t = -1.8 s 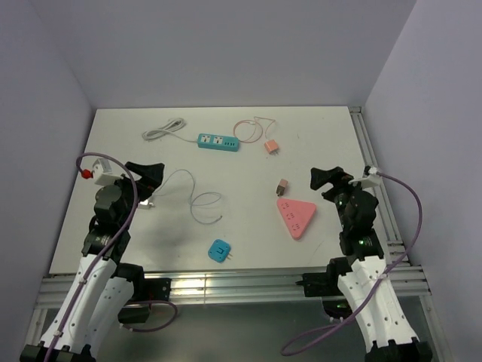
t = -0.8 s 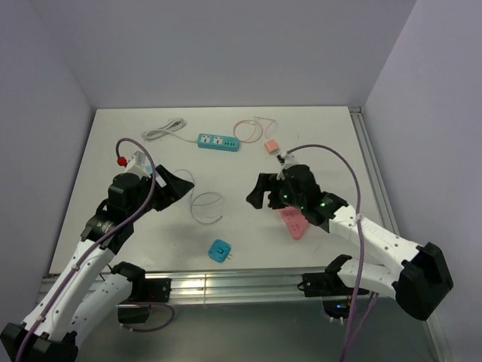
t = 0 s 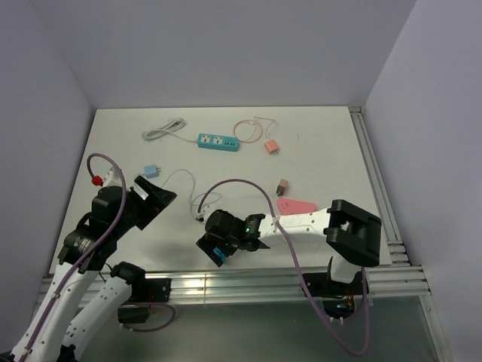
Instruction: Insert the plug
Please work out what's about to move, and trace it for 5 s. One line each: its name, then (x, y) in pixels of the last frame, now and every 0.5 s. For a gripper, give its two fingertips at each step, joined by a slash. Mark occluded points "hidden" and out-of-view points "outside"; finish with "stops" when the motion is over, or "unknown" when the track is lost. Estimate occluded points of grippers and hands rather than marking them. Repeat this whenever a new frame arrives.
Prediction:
blue square plug adapter: (219, 250) (221, 247) (224, 243) (229, 234) (230, 235) (228, 229) (205, 209) (214, 221) (219, 230) (220, 234) (218, 236)
robot's left gripper: (159, 209)/(174, 194) (162, 209)/(177, 195) (189, 212)/(197, 208) (216, 228)/(225, 227) (224, 233)/(232, 233) (225, 226)/(227, 226) (203, 207)/(206, 207) (212, 218)/(214, 219) (218, 229)/(219, 230) (221, 230)/(222, 235) (225, 231)/(227, 237)
robot's right gripper: (213, 258)/(229, 239) (216, 255)/(227, 242) (221, 250)/(233, 235) (226, 245)/(236, 227) (227, 246)/(237, 228) (227, 243)/(238, 224) (249, 198)/(268, 193) (230, 221)/(234, 209) (233, 229)/(232, 221) (229, 228)/(229, 227) (226, 229)/(225, 228)

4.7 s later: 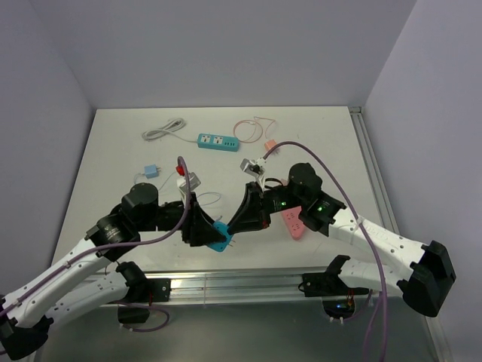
blue square plug adapter: (220, 236) (218, 235) (216, 233) (215, 233) (210, 226) (194, 208) (181, 194) (181, 192) (182, 192) (181, 192) (179, 196)
teal power strip: (218, 143) (218, 143) (218, 143) (218, 143) (218, 143) (218, 143) (218, 143) (218, 143) (217, 143) (204, 160) (199, 197)
bundled white power cord: (165, 130) (165, 130) (165, 130) (165, 130) (165, 130) (165, 130) (165, 130) (165, 130) (165, 130) (163, 137) (165, 163)
thin pale blue cable: (192, 198) (192, 198) (192, 198) (192, 198) (192, 198) (192, 198) (192, 198) (192, 198) (192, 198) (193, 200) (190, 215)
robot's left gripper: (222, 229)/(225, 236) (225, 232)/(227, 237) (224, 234)/(227, 239) (225, 236)/(226, 239) (218, 225)/(220, 227) (199, 208)/(203, 209) (185, 190)/(189, 190) (190, 190)/(193, 191) (188, 189)/(192, 189) (190, 189)/(194, 190) (184, 195)/(188, 196)
robot's right gripper: (227, 229)/(227, 227) (224, 229)/(224, 227) (222, 227)/(222, 225) (222, 228)/(222, 226) (220, 215)/(227, 204) (220, 164)/(234, 166) (209, 129)/(226, 129) (218, 140)/(234, 127) (223, 155)/(234, 140) (215, 161)/(221, 150) (218, 206)/(222, 195)

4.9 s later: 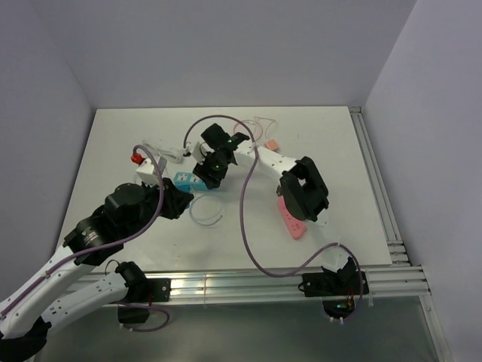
blue square plug adapter: (180, 194) (178, 200) (185, 200) (181, 198) (177, 200) (179, 201) (176, 200) (172, 197) (169, 200) (164, 204) (163, 206)
teal power strip: (194, 183) (210, 222) (221, 203) (224, 200) (223, 202) (219, 208) (211, 222) stops
bundled white power cord: (163, 152) (169, 184) (175, 177) (178, 173) (178, 171) (178, 172) (180, 175) stops
thin pale blue cable: (196, 204) (178, 240) (181, 243) stops
robot's left gripper: (188, 193)/(192, 194) (190, 199)/(193, 201) (193, 197)/(197, 199) (190, 195)/(193, 197) (185, 196)/(189, 198) (190, 200)/(193, 202) (189, 199)/(192, 201) (182, 193)/(186, 195) (180, 196)/(183, 197) (171, 201)/(174, 201) (173, 203)/(177, 204)
robot's right gripper: (210, 188)/(214, 177) (229, 235)/(232, 223) (237, 214)/(242, 202) (228, 201)/(234, 187) (209, 199)/(214, 186) (207, 203)/(207, 200) (209, 209)/(215, 201) (211, 186)/(226, 194) (215, 209)/(224, 226) (206, 223)/(215, 238) (211, 230)/(221, 243)

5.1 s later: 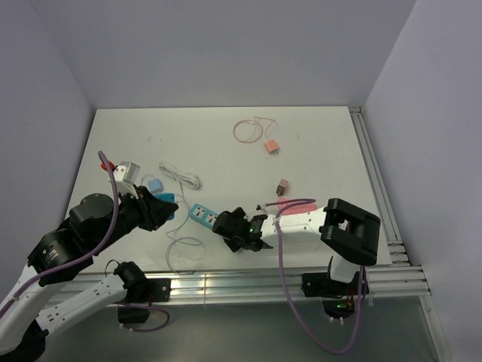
blue square plug adapter: (164, 207) (168, 206) (170, 207) (172, 207) (172, 207) (174, 208) (179, 211) (183, 213) (193, 220) (203, 217) hidden
teal power strip: (211, 220) (222, 195) (223, 195) (223, 195) (223, 195) (223, 196) (225, 200) (226, 204) (227, 210) (231, 214) (231, 214)
bundled white power cord: (180, 176) (180, 176) (180, 176) (180, 176) (180, 176) (182, 181) (186, 194) (190, 208) (193, 218) (193, 225) (194, 225)
robot's left gripper: (174, 203)/(177, 204) (177, 203)/(180, 204) (179, 205)/(182, 205) (180, 205)/(184, 206) (181, 205)/(185, 206) (182, 205)/(185, 206) (182, 206)/(185, 208) (186, 213)/(189, 215) (197, 225)/(201, 225) (208, 219)/(212, 219) (220, 217)/(223, 217)
robot's right gripper: (217, 225)/(226, 238) (220, 173)/(227, 188) (220, 186)/(231, 199) (218, 183)/(226, 197) (223, 187)/(230, 201) (227, 187)/(233, 201) (222, 188)/(232, 198) (221, 196)/(235, 200) (219, 206)/(234, 207) (224, 208)/(244, 209) (265, 180)/(284, 185)

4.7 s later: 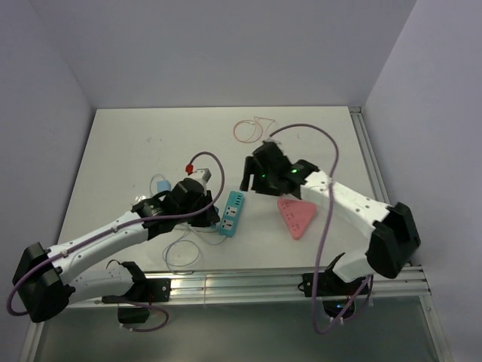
teal power strip: (231, 214) (231, 214) (231, 214) (231, 214) (231, 214) (231, 214) (237, 211) (243, 206) stops
robot's left gripper: (215, 218)/(218, 218) (220, 218)/(224, 219) (223, 218)/(226, 219) (223, 221)/(226, 222) (222, 222)/(226, 222) (222, 222)/(226, 223) (227, 220)/(230, 221) (235, 215)/(238, 216) (234, 215)/(237, 216) stops
robot's right gripper: (242, 188)/(262, 191) (267, 192)/(286, 197) (271, 194)/(289, 198) (272, 195)/(290, 199) (272, 197)/(290, 201) (272, 197)/(290, 201) (274, 199)/(291, 203) (273, 201)/(290, 204) (253, 184)/(268, 188) (245, 191)/(257, 195) (245, 194)/(250, 196)

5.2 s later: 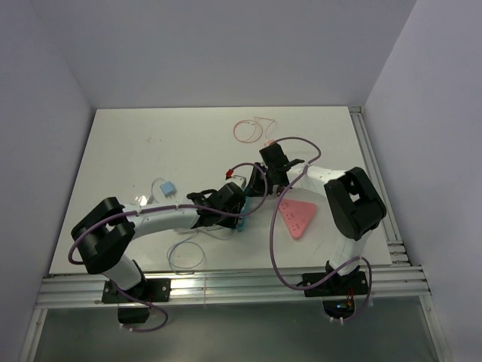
robot's left gripper: (229, 220)/(237, 222) (222, 225)/(232, 228) (224, 221)/(234, 224) (229, 218)/(232, 219) (229, 214)/(233, 215) (229, 214)/(232, 215) (228, 214)/(232, 215) (228, 213)/(232, 214) (229, 214)/(233, 214) (230, 215)/(234, 215) (227, 214)/(239, 215)
robot's right gripper: (245, 194)/(249, 195) (245, 193)/(249, 195) (245, 193)/(249, 195) (246, 194)/(248, 194) (244, 189)/(244, 189) (246, 193)/(246, 193) (237, 189)/(237, 189) (238, 191)/(238, 191) (234, 193)/(234, 193) (233, 193)/(233, 193) (233, 199)/(233, 199)

